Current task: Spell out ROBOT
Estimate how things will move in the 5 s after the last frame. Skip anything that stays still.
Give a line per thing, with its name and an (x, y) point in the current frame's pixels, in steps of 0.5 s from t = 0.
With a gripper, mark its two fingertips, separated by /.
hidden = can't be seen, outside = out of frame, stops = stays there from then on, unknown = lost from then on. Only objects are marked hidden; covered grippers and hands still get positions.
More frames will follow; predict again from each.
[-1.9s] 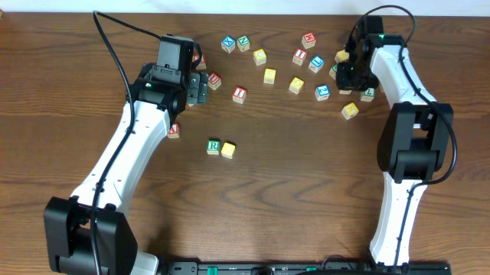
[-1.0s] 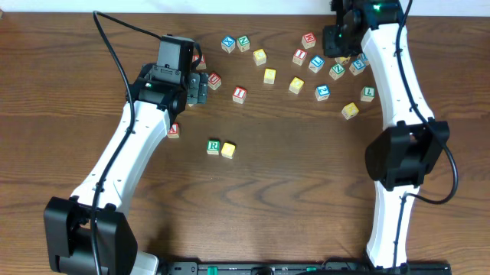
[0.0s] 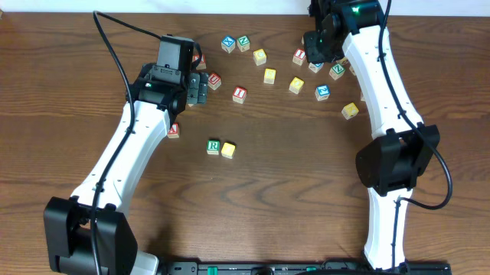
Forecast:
robot's right gripper: (316, 55)/(323, 54) (302, 55)/(308, 54) (285, 51)/(292, 49) (291, 90)/(297, 89) (266, 129)/(272, 127) (256, 134)/(262, 132) (259, 136)/(266, 136) (252, 150)/(258, 150) (248, 149)/(255, 148) (244, 151)/(250, 150) (242, 152)/(248, 152)

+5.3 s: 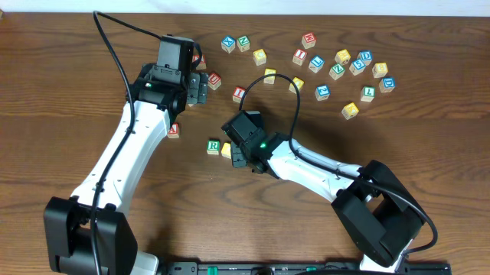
robot's right gripper: (243, 152)/(249, 151) (242, 149)/(248, 148) (242, 148)/(248, 148) (241, 148)/(251, 148) (241, 149)/(253, 148) (241, 146)/(254, 145) (245, 143)/(258, 142) (243, 143)/(258, 142) (240, 138)/(255, 136) (253, 127)/(265, 127) (256, 133)/(261, 132)

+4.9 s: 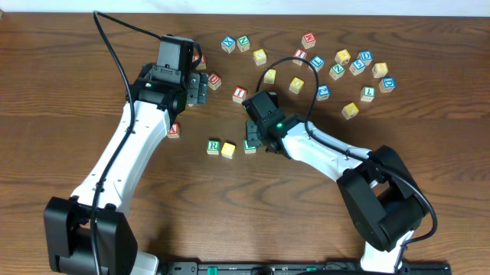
robot's right gripper: (257, 131)/(262, 131) (250, 137)/(255, 137) (251, 137)/(256, 136) (266, 130)/(270, 130) (267, 117)/(276, 117) (263, 94)/(283, 91) (275, 88)/(294, 86) (283, 69)/(303, 71) (292, 58)/(313, 62) (291, 69)/(310, 75) (291, 71)/(309, 77)

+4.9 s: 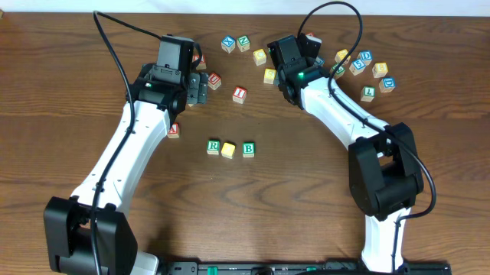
robot's right gripper: (291, 69)/(309, 75) (290, 74)/(308, 80) (290, 80)/(307, 86) (290, 80)/(307, 86) (295, 80)/(312, 85) (295, 73)/(311, 77) (286, 79)/(302, 82) (288, 79)/(303, 81) (289, 77)/(302, 79) (290, 80)/(303, 83) (292, 82)/(303, 84)

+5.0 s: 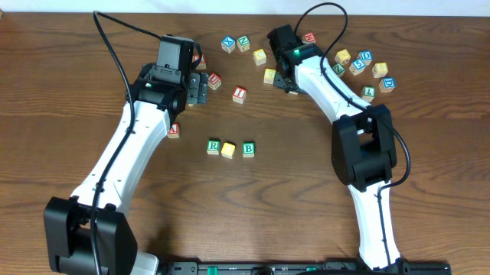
robot's right gripper: (292, 82)/(303, 84) (290, 80)/(304, 84) (290, 80)/(303, 83) (289, 83)/(302, 87) (291, 84)/(300, 86) (292, 86)/(299, 87) (296, 83)/(302, 84) (292, 86)/(299, 87) (283, 87)/(290, 87) (295, 92)/(302, 93) (291, 107)/(298, 109)

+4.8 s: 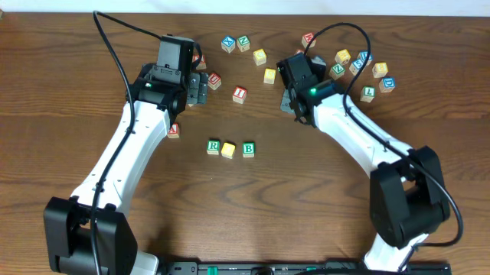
robot's right gripper: (298, 99)/(305, 101) (276, 126)/(283, 127) (271, 133)/(278, 135) (276, 142)/(283, 144) (272, 142)/(279, 144) (266, 145)/(273, 146) (269, 149)/(275, 150) (267, 147)/(274, 148) (264, 148)/(270, 149) (258, 148)/(274, 150) (257, 147)/(274, 150)

